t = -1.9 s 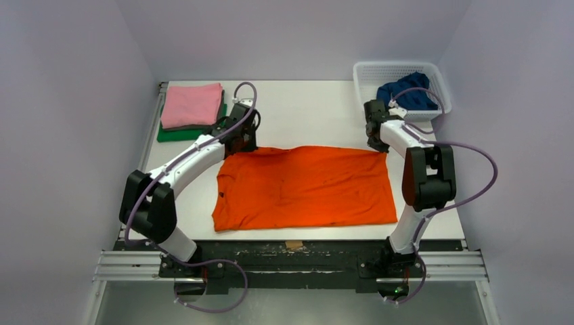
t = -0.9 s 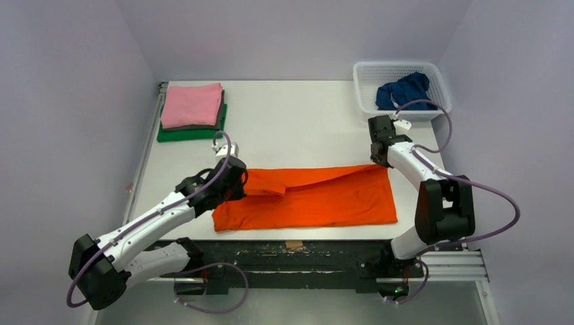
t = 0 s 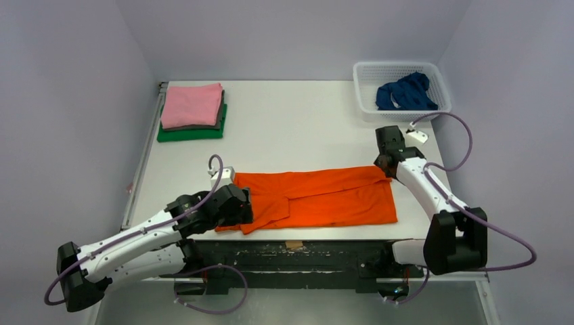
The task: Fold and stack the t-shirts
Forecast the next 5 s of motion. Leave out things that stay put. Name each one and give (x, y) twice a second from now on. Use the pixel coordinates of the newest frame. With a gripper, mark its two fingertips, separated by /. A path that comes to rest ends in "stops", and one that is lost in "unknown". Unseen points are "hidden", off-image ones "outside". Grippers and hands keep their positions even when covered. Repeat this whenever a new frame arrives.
orange t-shirt: (307, 199) (306, 199) (309, 194) (311, 183) (309, 181) (309, 181) (309, 181) (312, 173) (313, 154) (313, 148) (313, 148)
robot's left gripper: (226, 216)/(252, 213) (242, 199)/(266, 192) (270, 167)/(290, 155) (296, 142)/(313, 127) (312, 128)/(325, 111) (287, 121)/(306, 111) (237, 205)/(259, 200) (233, 209)/(256, 204) (234, 208)/(257, 203) (266, 207)/(289, 207) (304, 211)/(318, 211)
robot's right gripper: (387, 165)/(403, 176) (336, 169)/(354, 175) (334, 185)/(350, 191) (312, 201)/(328, 205) (293, 214)/(310, 214) (313, 187)/(335, 189) (291, 162)/(312, 162) (287, 141)/(307, 143) (291, 109)/(307, 116) (304, 108)/(324, 114) (348, 162)/(367, 172)

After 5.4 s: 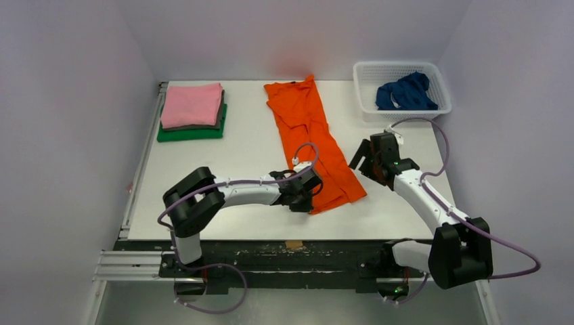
orange t-shirt: (313, 148) (299, 161) (296, 164) (295, 159) (294, 145) (294, 140) (294, 139) (294, 139) (294, 139) (294, 141) (288, 172)
robot's left gripper: (310, 211)/(310, 211) (268, 227)/(268, 227) (265, 229)/(265, 229) (269, 220)/(269, 220) (273, 168)/(273, 168) (271, 148)/(271, 148) (258, 145)/(281, 139) (253, 179)/(272, 173) (263, 183)/(270, 180) (268, 184)/(268, 184) (259, 214)/(259, 214)
robot's right gripper: (352, 164)/(370, 174) (324, 211)/(340, 214) (318, 230)/(325, 230) (318, 221)/(318, 221) (313, 166)/(313, 166) (315, 149)/(315, 149) (312, 136)/(326, 142) (319, 167)/(332, 172) (320, 176)/(328, 179) (317, 183)/(317, 183) (324, 210)/(324, 210)

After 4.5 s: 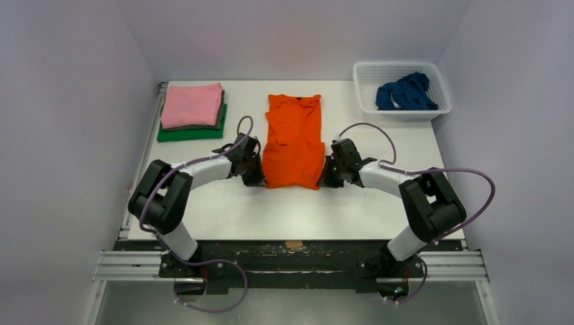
orange t-shirt: (294, 142) (288, 174) (283, 175) (282, 171) (282, 165) (283, 165) (283, 165) (284, 164) (286, 163) (282, 155) (254, 131)
robot's left gripper: (268, 185)/(268, 185) (259, 214)/(259, 214) (249, 196)/(249, 196) (250, 155)/(250, 155) (251, 141)/(259, 137) (243, 150)/(263, 141) (253, 157)/(268, 151) (252, 157)/(268, 151) (256, 168)/(272, 162) (270, 154)/(270, 154) (241, 122)/(242, 122)
robot's right gripper: (317, 184)/(317, 184) (323, 210)/(323, 210) (316, 196)/(316, 196) (316, 159)/(316, 159) (312, 138)/(314, 140) (318, 137)/(330, 142) (295, 141)/(304, 145) (295, 137)/(303, 143) (305, 120)/(316, 123) (349, 146)/(367, 154) (360, 147)/(382, 158)

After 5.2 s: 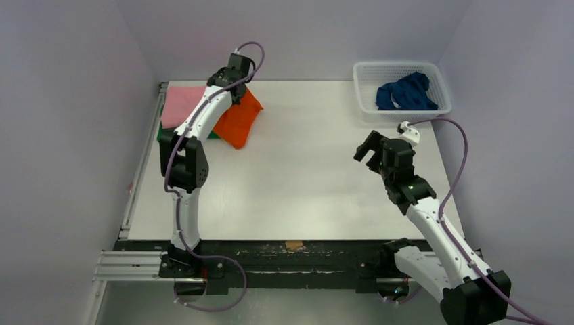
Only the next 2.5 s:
orange t-shirt: (237, 118) (222, 102) (207, 99) (194, 105) stops
robot's left gripper: (224, 99)/(225, 99) (210, 73)/(210, 73) (193, 78)/(193, 78) (165, 100)/(179, 98) (157, 95)/(182, 83) (227, 179)/(250, 174)
robot's right gripper: (359, 148)/(382, 158) (359, 147)/(381, 158) (359, 147)/(381, 158) (357, 151)/(380, 162) (358, 152)/(381, 162) (360, 163)/(382, 174)

